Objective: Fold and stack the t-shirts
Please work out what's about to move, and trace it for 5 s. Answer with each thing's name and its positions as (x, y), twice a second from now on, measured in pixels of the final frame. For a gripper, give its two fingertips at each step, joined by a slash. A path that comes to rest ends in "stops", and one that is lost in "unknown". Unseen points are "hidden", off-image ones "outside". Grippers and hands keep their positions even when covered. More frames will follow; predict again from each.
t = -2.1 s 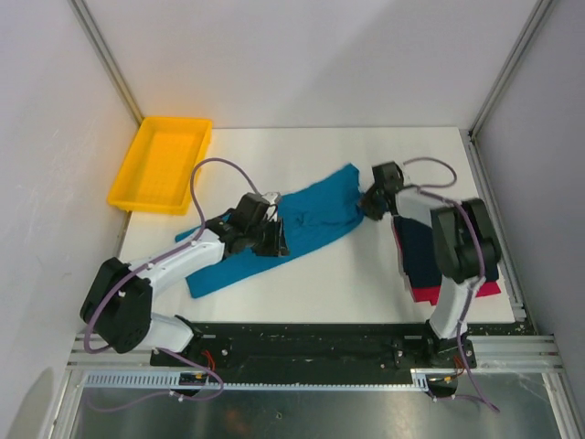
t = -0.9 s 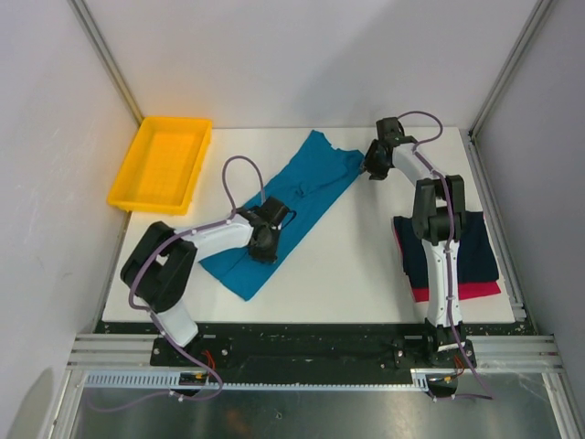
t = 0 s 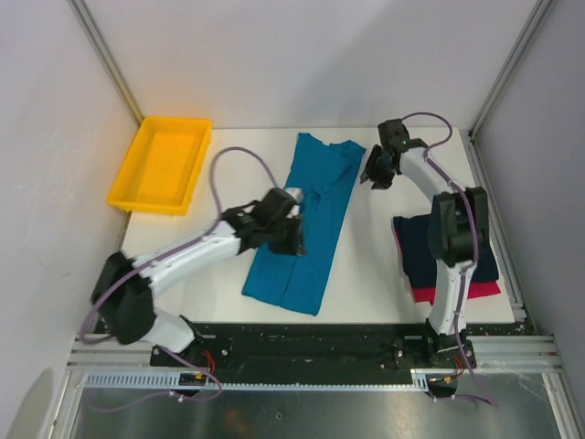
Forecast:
robot's left gripper: (297, 252)/(304, 252) (263, 281)/(270, 281) (271, 294)/(278, 295) (274, 296)/(281, 297) (275, 297)/(282, 298) stops
robot's right gripper: (362, 182)/(372, 187) (320, 214)/(328, 216) (313, 207)/(321, 210) (309, 205)/(316, 208) stops

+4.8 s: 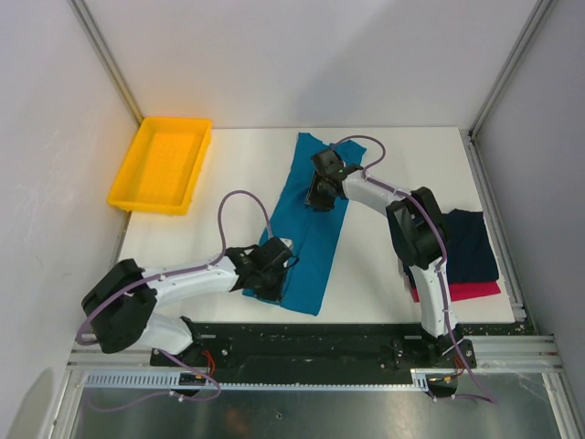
robot's left gripper: (280, 299)/(280, 299) (279, 297)/(279, 297) (277, 298)/(277, 298) (275, 302)/(275, 302) (275, 307)/(275, 307) (266, 278)/(277, 279) (252, 279)/(259, 278) (246, 286)/(254, 285) (246, 289)/(253, 287) (267, 294)/(270, 294) (268, 297)/(272, 297)
robot's right gripper: (308, 207)/(315, 209) (310, 203)/(317, 206) (310, 193)/(317, 196) (313, 193)/(320, 196) (313, 193)/(320, 196) (313, 211)/(321, 214) (319, 292)/(328, 293) (315, 305)/(324, 307) (321, 308)/(321, 308) (345, 308)/(345, 308) (344, 308)/(344, 308)

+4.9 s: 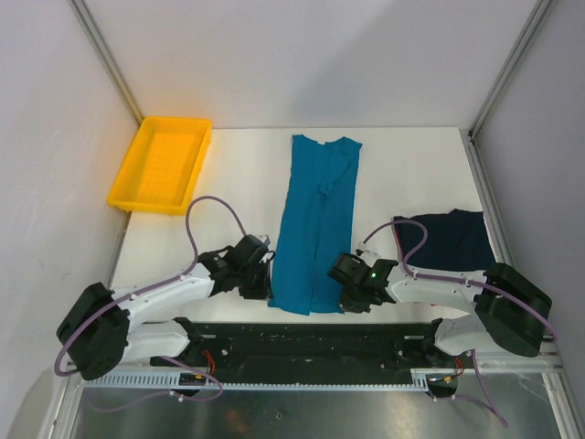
teal t-shirt: (316, 226) (316, 226) (317, 227) (319, 226) (321, 209) (323, 200) (324, 194) stops
robot's left gripper: (268, 297)/(272, 297) (266, 299)/(273, 299) (271, 300)/(271, 300) (273, 296)/(273, 296) (288, 242)/(288, 242) (293, 203)/(293, 203) (293, 193)/(293, 193) (280, 191)/(294, 185) (295, 185)/(295, 185) (298, 190)/(298, 190) (298, 190)/(298, 190)
robot's right gripper: (344, 308)/(344, 308) (344, 308)/(344, 308) (345, 309)/(345, 309) (343, 308)/(343, 308) (347, 250)/(347, 250) (351, 211)/(351, 211) (355, 202)/(355, 202) (353, 190)/(362, 196) (339, 188)/(342, 189) (332, 186)/(336, 187) (337, 177)/(345, 179)

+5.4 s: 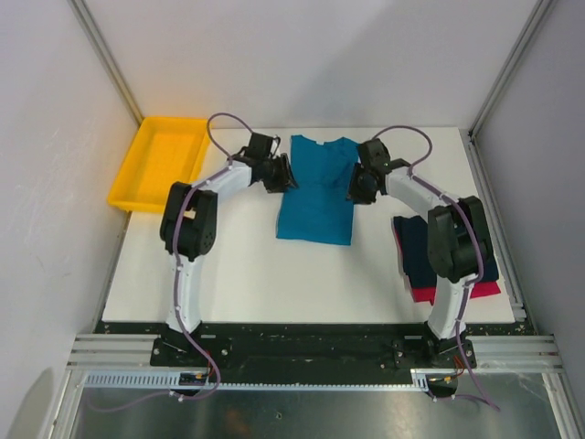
teal t-shirt: (320, 192) (320, 192) (320, 192) (320, 192) (320, 192) (320, 192) (320, 192) (319, 197) (314, 221) (315, 228) (317, 213)
robot's left gripper: (288, 190)/(297, 187) (273, 208)/(281, 205) (270, 225)/(277, 223) (271, 229)/(278, 226) (272, 230)/(279, 228) (274, 234)/(281, 231) (278, 234)/(284, 232) (281, 237)/(281, 237) (274, 266)/(274, 266) (269, 282)/(269, 282) (279, 222)/(279, 222)
robot's right gripper: (346, 200)/(353, 202) (343, 237)/(349, 238) (346, 241)/(352, 242) (347, 237)/(353, 239) (347, 241)/(353, 243) (349, 241)/(350, 241) (349, 241)/(349, 241) (349, 242)/(349, 242) (346, 273)/(346, 273) (350, 283)/(350, 283) (359, 228)/(359, 228)

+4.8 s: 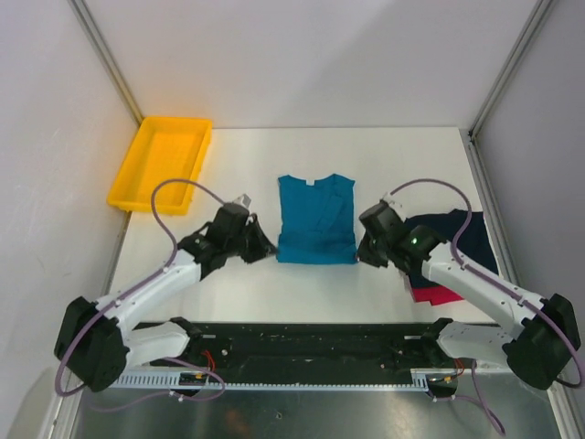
teal t-shirt: (316, 220) (318, 201) (318, 188) (315, 222) (308, 238) (303, 244) (303, 244) (303, 241) stops
robot's left gripper: (277, 250)/(277, 250) (283, 177)/(283, 177) (283, 172)/(283, 172) (284, 195)/(284, 195) (272, 222)/(272, 222) (252, 209)/(267, 201) (275, 213)/(275, 213) (272, 217)/(272, 217) (268, 211)/(274, 207) (257, 229)/(265, 224) (261, 231)/(266, 228)
robot's right gripper: (357, 257)/(357, 257) (355, 181)/(355, 181) (339, 166)/(339, 166) (346, 201)/(346, 201) (343, 222)/(343, 222) (348, 196)/(357, 201) (328, 210)/(332, 211) (330, 209)/(333, 210) (336, 206)/(342, 208) (349, 200)/(358, 203) (367, 215)/(377, 218)

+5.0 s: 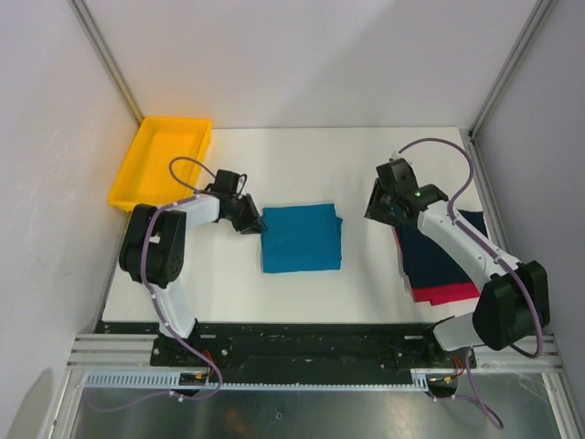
teal t-shirt: (301, 239) (284, 232) (261, 223) stops
stack of folded navy and red t-shirts: (446, 256) (446, 256) (446, 256) (446, 256) (447, 255) (442, 253) (401, 228) (386, 222) (380, 219) stops
robot's left gripper: (262, 231)/(266, 229) (248, 222)/(248, 222) (224, 214)/(224, 214) (224, 214)/(225, 213) (224, 214)/(227, 213) (224, 214)/(227, 213) (224, 214)/(227, 212) (224, 214)/(227, 212) (211, 215)/(224, 209) (208, 237)/(221, 228) (214, 246)/(227, 236)
robot's right gripper: (368, 215)/(378, 218) (376, 226)/(387, 229) (387, 237)/(397, 239) (396, 237)/(406, 238) (402, 234)/(405, 234) (401, 231)/(401, 231) (366, 205)/(366, 205) (340, 199)/(342, 200) (308, 186)/(326, 189) (287, 195)/(306, 200) (286, 202)/(305, 209)

